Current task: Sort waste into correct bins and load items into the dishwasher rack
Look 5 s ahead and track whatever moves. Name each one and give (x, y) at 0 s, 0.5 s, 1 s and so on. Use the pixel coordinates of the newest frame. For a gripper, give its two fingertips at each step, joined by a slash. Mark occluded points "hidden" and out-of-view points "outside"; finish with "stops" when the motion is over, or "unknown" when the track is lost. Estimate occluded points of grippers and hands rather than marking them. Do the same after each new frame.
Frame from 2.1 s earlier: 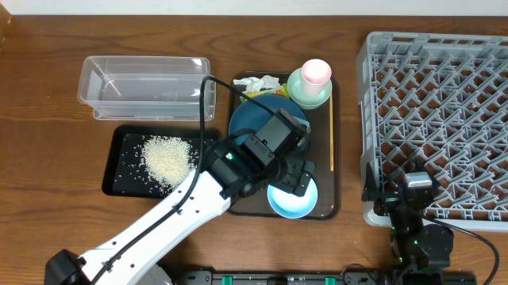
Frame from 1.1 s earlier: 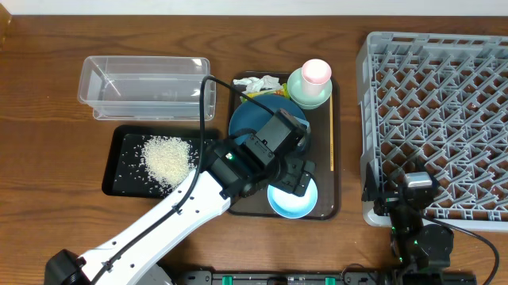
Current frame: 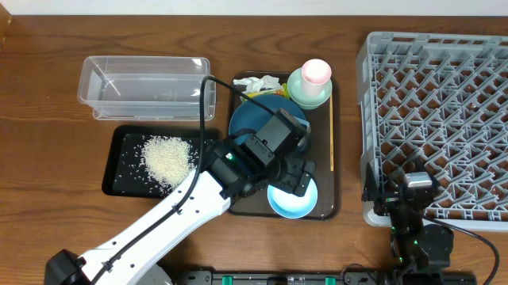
left gripper: (300, 168)/(289, 184) (300, 168)/(289, 184) (304, 173)/(293, 190) (309, 179)/(298, 195) (313, 182)/(301, 198) (313, 182)/(301, 198) (305, 175)/(294, 191) (283, 159)/(274, 175) (261, 143)/(255, 160) (229, 134)/(223, 152) (184, 136)/(172, 157)

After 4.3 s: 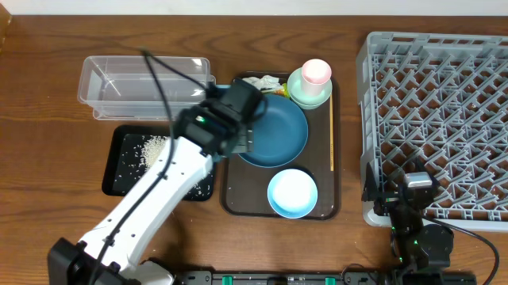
left gripper: (248, 133)/(243, 150) (202, 135)/(193, 155) (156, 137)/(142, 160) (138, 138)/(122, 162) stops
right gripper: (368, 164)/(418, 160) (368, 164)/(418, 160) (368, 164)/(418, 160) (368, 164)/(418, 160) (354, 173)/(387, 167) (339, 183)/(355, 174) (341, 184)/(353, 173) (342, 165)/(349, 162) (303, 157)/(310, 152) (256, 149)/(262, 144) (236, 169)/(245, 158)

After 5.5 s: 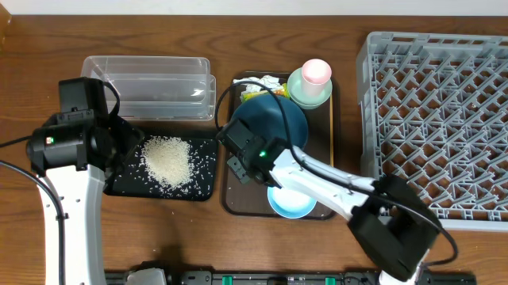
dark blue plate: (268, 131) (268, 131) (269, 131) (296, 118) (374, 84) (455, 89) (477, 91) (476, 94) (477, 106) (481, 134) (482, 140)
right gripper: (237, 165)/(247, 155) (239, 163)/(246, 157) (239, 159)/(244, 154) (265, 133)/(269, 128) (350, 70)/(352, 66) (450, 68)/(452, 64) (481, 80)/(483, 77) (483, 87)/(486, 83) (485, 91)/(487, 87) outside (498, 105)/(500, 99)

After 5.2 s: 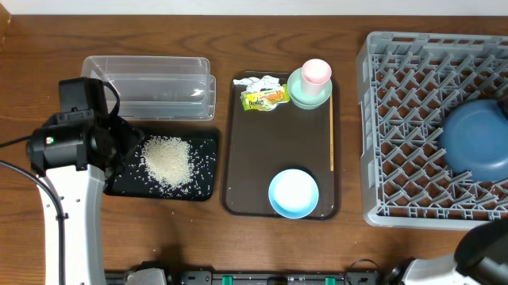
right gripper: (498, 105)/(500, 99) (489, 113)/(494, 103) outside (488, 120)/(493, 112) (487, 121)/(492, 113) outside (475, 108)/(480, 97) outside outside outside (412, 99)/(413, 88)

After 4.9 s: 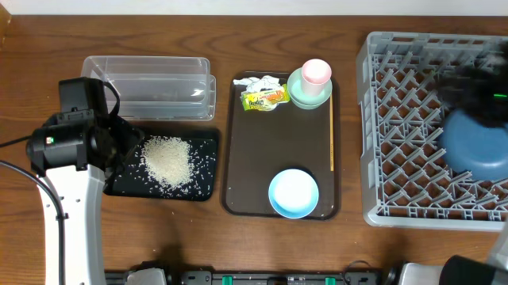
light blue bowl: (294, 193) (294, 193) (294, 193) (311, 169) (355, 107) (400, 46) (418, 36) (433, 49) (435, 62) stops
right gripper: (437, 92)/(437, 81) (301, 153)/(307, 142) (264, 196)/(274, 188) (287, 173)/(296, 167) (336, 109)/(342, 104) (386, 45)/(389, 41) (414, 36)/(416, 32) (433, 54)/(435, 50) (463, 82)/(466, 72) outside (367, 51)/(375, 44)

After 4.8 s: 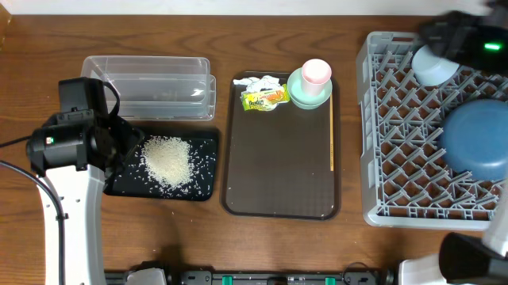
pink cup: (316, 76) (316, 76) (316, 76) (316, 76) (360, 75) (424, 92) (416, 135) (407, 156) (403, 155) (408, 157) (418, 166)
right gripper: (418, 38)/(421, 28) (292, 71)/(306, 68) (295, 75)/(308, 72) (299, 79)/(309, 77) (349, 77)/(357, 73) (423, 86)/(428, 81) (424, 125)/(427, 120) (420, 149)/(424, 143) (417, 149)/(425, 142) (425, 153)/(432, 145) (450, 163)/(454, 155)

